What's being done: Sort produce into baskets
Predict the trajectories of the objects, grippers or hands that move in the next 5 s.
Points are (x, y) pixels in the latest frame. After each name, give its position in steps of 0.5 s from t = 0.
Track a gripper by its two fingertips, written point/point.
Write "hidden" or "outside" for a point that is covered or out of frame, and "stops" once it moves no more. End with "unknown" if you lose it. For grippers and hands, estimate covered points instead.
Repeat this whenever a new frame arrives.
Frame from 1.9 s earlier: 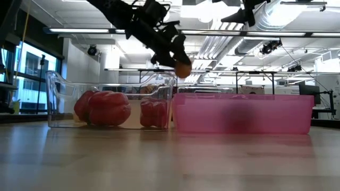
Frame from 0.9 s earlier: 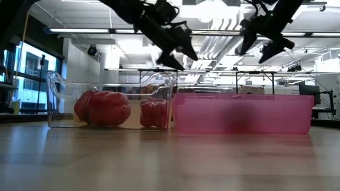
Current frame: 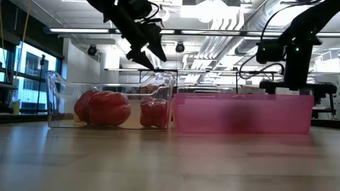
yellow corn piece: hidden hidden hidden (224, 68) (182, 70) (163, 72) (160, 74) hidden hidden hidden hidden
robot's left gripper: (153, 69)/(165, 62) (150, 70)/(162, 64) (158, 47)/(165, 35) (140, 15)/outside (140, 33)/(148, 11) (122, 34)/(131, 16) (109, 54)/(122, 40) (101, 77)/(119, 74) (101, 103)/(120, 102) (100, 110)/(118, 108) (96, 116)/(114, 116)
robot's right gripper: (277, 110)/(304, 114) (277, 122)/(304, 127) (271, 117)/(288, 119) (212, 58)/(220, 69) (166, 62)/(173, 73) (153, 73)/(162, 84) (150, 66)/(161, 83) (163, 41)/(171, 58) (169, 40)/(176, 56) stops

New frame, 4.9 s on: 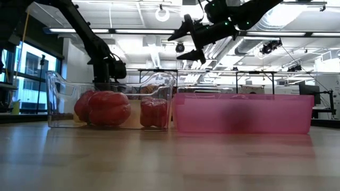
red onion: hidden (122, 69) (145, 49) (187, 53) (197, 101) (210, 113) (205, 113) (211, 113) (216, 113) stops
robot's left gripper: (96, 116)/(114, 116) (111, 91)/(122, 90) (146, 51)/(154, 38) (197, 64)/(206, 51) (193, 76)/(205, 62) (152, 52)/(163, 41) (72, 83)/(95, 82) (65, 109)/(92, 105) (64, 121)/(91, 118) (93, 96)/(104, 92) (113, 59)/(115, 58)
robot's right gripper: (168, 41)/(176, 57) (168, 34)/(174, 52) outside outside/(209, 3) outside/(209, 3) outside/(210, 5) (201, 0)/(208, 15) (197, 8)/(205, 23) (197, 10)/(205, 25) (198, 13)/(206, 27) (199, 17)/(207, 30)

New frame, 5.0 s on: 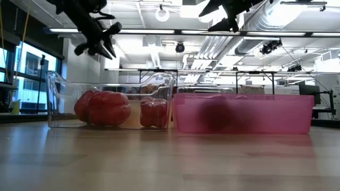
robot's left gripper: (113, 59)/(115, 58) (110, 80)/(117, 77) (100, 102)/(111, 100) (97, 116)/(106, 116) (100, 110)/(103, 111) (123, 68)/(129, 65) (141, 71)/(149, 67) (137, 53)/(144, 46) (93, 39)/(98, 24) outside outside
robot's right gripper: (199, 17)/(207, 30) (200, 20)/(209, 33) (201, 23)/(211, 36) (201, 22)/(211, 36) (201, 22)/(211, 36) (202, 25)/(213, 37) (202, 25)/(213, 37) (203, 28)/(215, 41) (205, 33)/(215, 45) outside/(200, 20) outside/(204, 1)

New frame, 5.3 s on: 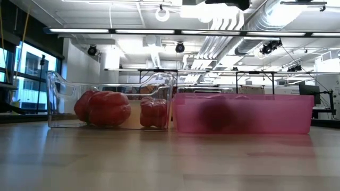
yellow corn piece: hidden hidden hidden hidden hidden (109, 16) (141, 60) (150, 71) hidden hidden hidden
robot's left gripper: outside outside outside outside outside (106, 12)/(110, 6) (147, 70)/(153, 65) (153, 74)/(160, 69) (142, 79)/(155, 72) (136, 71)/(146, 60) (141, 48)/(149, 33)
robot's right gripper: outside/(205, 2) outside/(205, 2) outside/(205, 2) outside/(205, 2) outside/(207, 5) outside/(208, 8) (209, 23)/(223, 38) (218, 46)/(229, 54) (210, 38)/(222, 51) outside/(234, 30) outside

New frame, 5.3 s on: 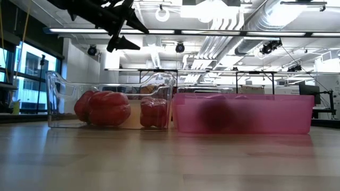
yellow corn piece: hidden hidden hidden (272, 54) (172, 58) (148, 70) hidden hidden hidden hidden hidden
robot's left gripper: (141, 48)/(149, 34) (141, 49)/(149, 34) (140, 45)/(148, 30) (133, 4)/outside (129, 3)/outside outside outside (128, 1)/outside (128, 2)/outside (127, 4)/outside (127, 4)/outside
robot's right gripper: outside outside outside (273, 54)/(267, 55) (153, 52)/(157, 55) (142, 66)/(148, 69) (143, 61)/(155, 74) (164, 50)/(171, 65) (241, 45)/(249, 68) outside outside

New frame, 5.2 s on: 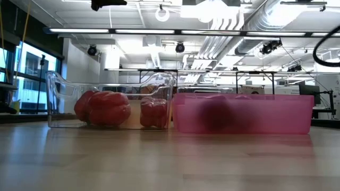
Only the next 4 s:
yellow corn piece: hidden hidden (272, 48) (206, 46) (152, 62) hidden hidden hidden hidden
robot's left gripper: (127, 4)/outside (127, 4)/outside outside outside outside outside outside (102, 48)/(106, 31) outside
robot's right gripper: outside outside outside (174, 33)/(183, 39) (137, 64)/(147, 73) (138, 70)/(150, 80) (146, 59)/(156, 72) (182, 40)/(191, 50) (199, 36)/(208, 44)

